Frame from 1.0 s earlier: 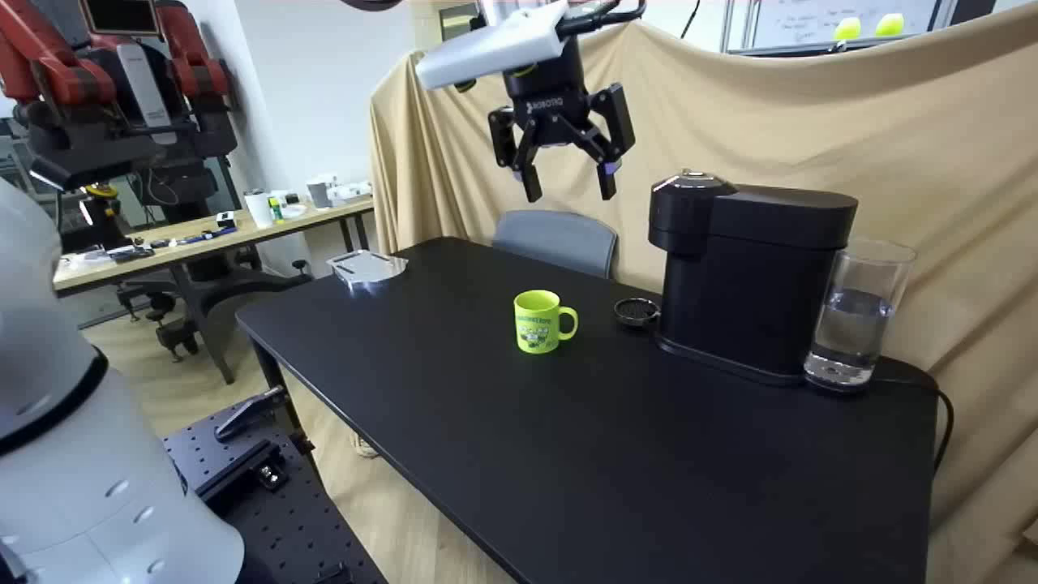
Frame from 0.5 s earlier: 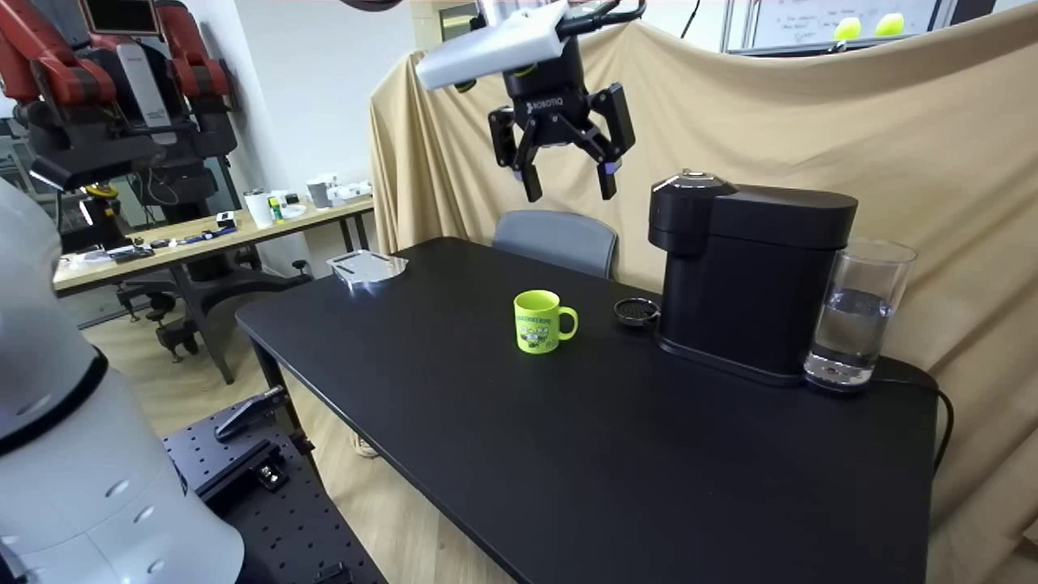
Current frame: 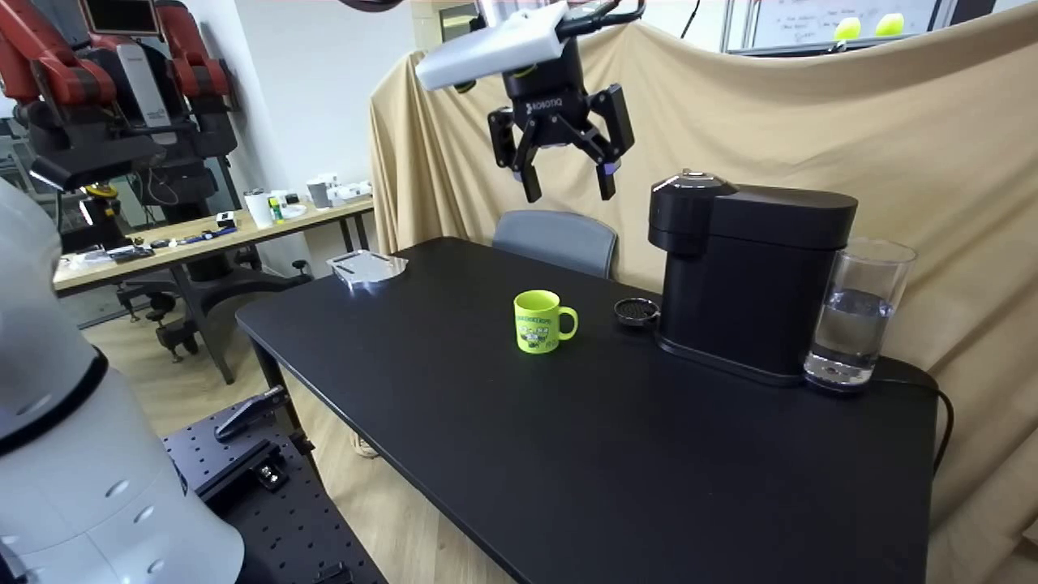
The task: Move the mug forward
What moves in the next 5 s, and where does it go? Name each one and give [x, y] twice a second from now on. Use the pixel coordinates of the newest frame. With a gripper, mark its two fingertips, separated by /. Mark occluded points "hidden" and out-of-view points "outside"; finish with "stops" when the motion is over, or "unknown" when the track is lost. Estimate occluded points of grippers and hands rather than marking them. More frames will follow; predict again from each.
green mug: [542, 321] [542, 321] [542, 321] [542, 321] [542, 321] [542, 321] [542, 320] [548, 314] [547, 309] [527, 313] [504, 325]
gripper: [607, 195]/[539, 198] [554, 235]/[497, 239] [504, 280]/[454, 282] [517, 282]/[469, 285] [527, 290]/[482, 298] [536, 303]/[494, 311] [536, 312]/[508, 317] [528, 313]/[522, 314] [528, 310]/[524, 310] [507, 304]/[502, 305] [476, 329]/[472, 330]

